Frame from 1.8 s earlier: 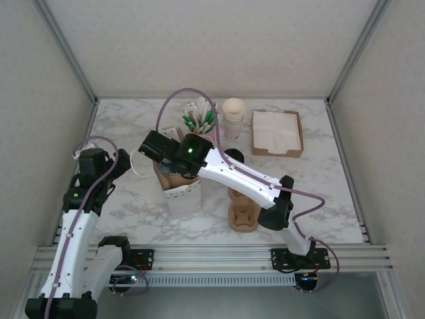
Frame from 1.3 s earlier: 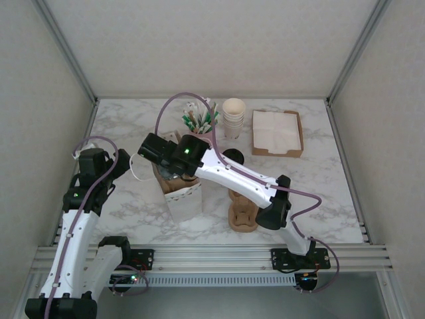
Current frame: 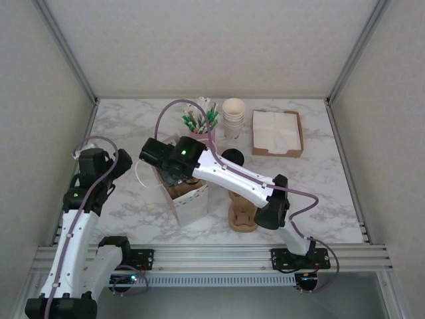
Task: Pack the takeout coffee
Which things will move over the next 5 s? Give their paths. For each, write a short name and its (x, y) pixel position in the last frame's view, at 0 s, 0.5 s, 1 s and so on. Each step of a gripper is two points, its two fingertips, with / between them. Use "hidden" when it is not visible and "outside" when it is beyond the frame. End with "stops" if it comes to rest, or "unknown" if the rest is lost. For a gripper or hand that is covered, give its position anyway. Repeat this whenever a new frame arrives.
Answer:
brown cardboard cup carrier: (175, 175) (177, 181) (179, 187) stops
robot's right gripper: (174, 176)/(184, 172) (174, 184)/(185, 179) (171, 184)/(184, 177) (167, 176)/(180, 169) (171, 176)/(181, 171) (171, 175)/(182, 170) (172, 175)/(181, 170) (171, 167)/(181, 161) (197, 135)/(212, 130) (224, 132)/(240, 130) (229, 152)/(246, 153)

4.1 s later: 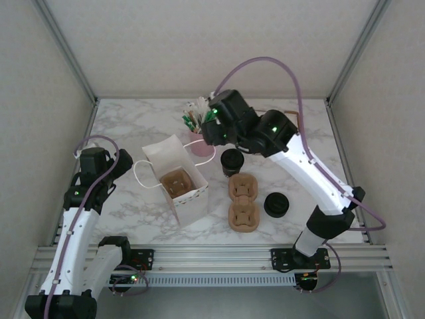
white paper bag: (178, 180) (178, 180) (178, 180) (178, 180) (178, 180) (178, 180) (178, 180) (178, 180) (178, 180) (182, 180) (189, 179)
brown cardboard cup carrier: (180, 189) (180, 189) (180, 189) (180, 189) (180, 189) (180, 189) (180, 189) (180, 189) (180, 189) (184, 188) (191, 186)
black lidded coffee cup: (232, 162) (232, 162) (232, 162) (232, 162) (232, 162) (232, 162) (232, 162) (234, 148) (232, 130) (219, 121) (206, 129)
robot's left gripper: (100, 171)/(123, 156) (100, 171)/(123, 156) (100, 171)/(123, 156) (100, 170)/(122, 156) (100, 171)/(122, 156) (100, 171)/(122, 156) (100, 171)/(122, 156) (113, 189)/(126, 173) (140, 208)/(151, 196) (160, 216)/(172, 204) (174, 214)/(189, 203)
robot's right gripper: (208, 129)/(223, 125) (226, 139)/(241, 137) (228, 151)/(245, 153) (226, 153)/(243, 155) (224, 155)/(243, 158) (223, 157)/(242, 160) (224, 158)/(241, 160) (228, 148)/(246, 148) (235, 128)/(254, 127) (214, 124)/(234, 116) (204, 135)/(223, 124)

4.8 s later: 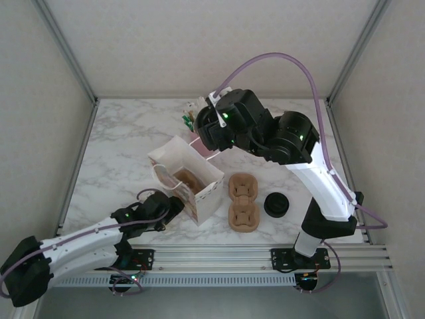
white paper bag: (188, 179) (191, 178) (195, 178) (197, 177) stops
brown cardboard cup carrier: (189, 187) (193, 186) (197, 184) (200, 183) stops
black lidded coffee cup: (209, 124) (202, 136) (196, 148) (191, 158) (192, 161) (192, 162) (192, 161) (192, 161) (193, 163) stops
robot's left gripper: (167, 216)/(180, 204) (177, 208)/(194, 197) (148, 200)/(168, 192) (120, 175)/(142, 168) (142, 143)/(157, 138) (159, 145)/(172, 145) (159, 141)/(174, 142) (165, 143)/(178, 145) (163, 144)/(175, 145) (161, 143)/(173, 143) (157, 139)/(171, 140)
robot's right gripper: (206, 129)/(226, 119) (202, 149)/(219, 136) (193, 157)/(209, 143) (191, 161)/(204, 148) (190, 163)/(202, 151) (190, 163)/(202, 151) (190, 163)/(202, 151) (190, 162)/(202, 150) (191, 165)/(203, 155) (190, 169)/(201, 159) (189, 173)/(200, 162)

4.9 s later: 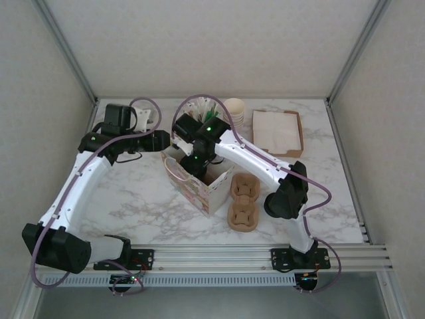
robot's left gripper: (159, 141)/(172, 141) (145, 134)/(159, 133) (145, 134)/(158, 133) (144, 135)/(157, 134) (145, 136)/(157, 135) (146, 137)/(158, 136) (146, 137)/(159, 136) (146, 137)/(159, 136) (146, 138)/(159, 136) (145, 138)/(158, 136) (141, 137)/(155, 135)
robot's right gripper: (190, 173)/(201, 162) (188, 173)/(198, 162) (187, 170)/(198, 160) (186, 169)/(196, 158) (185, 168)/(195, 157) (184, 165)/(194, 155) (184, 167)/(195, 156) (187, 171)/(197, 161) (187, 173)/(197, 163) (186, 172)/(198, 163) (183, 175)/(197, 168)

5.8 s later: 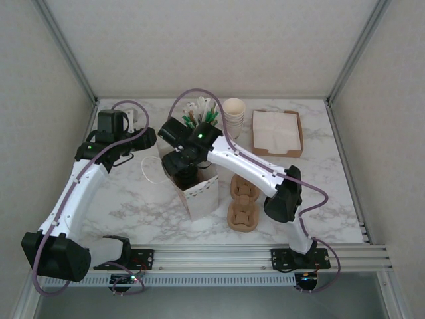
white wrapped straw: (205, 114) (205, 114) (205, 114) (205, 114) (205, 114) (211, 103) (207, 133) (199, 175) (196, 181) hidden hidden
robot's right gripper: (173, 166)/(195, 156) (174, 144)/(195, 135) (201, 101)/(219, 96) (199, 96)/(214, 92) (204, 99)/(206, 99) (217, 79)/(217, 79) (214, 107)/(215, 107) (191, 150)/(191, 149) (187, 169)/(189, 167) (185, 165)/(195, 158) (207, 137)/(222, 129)

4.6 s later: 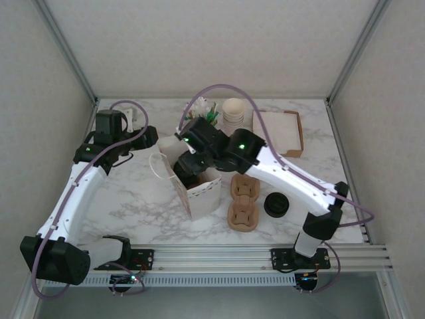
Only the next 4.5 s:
robot's left gripper: (138, 136)/(156, 133) (133, 134)/(151, 132) (131, 129)/(149, 127) stops
robot's right gripper: (186, 160)/(197, 152) (215, 134)/(231, 126) (267, 112)/(286, 112) (286, 115)/(300, 124) (276, 136)/(286, 147) (273, 142)/(279, 152) (272, 145)/(278, 155) (273, 143)/(278, 151) (274, 142)/(278, 149) (275, 138)/(279, 146)

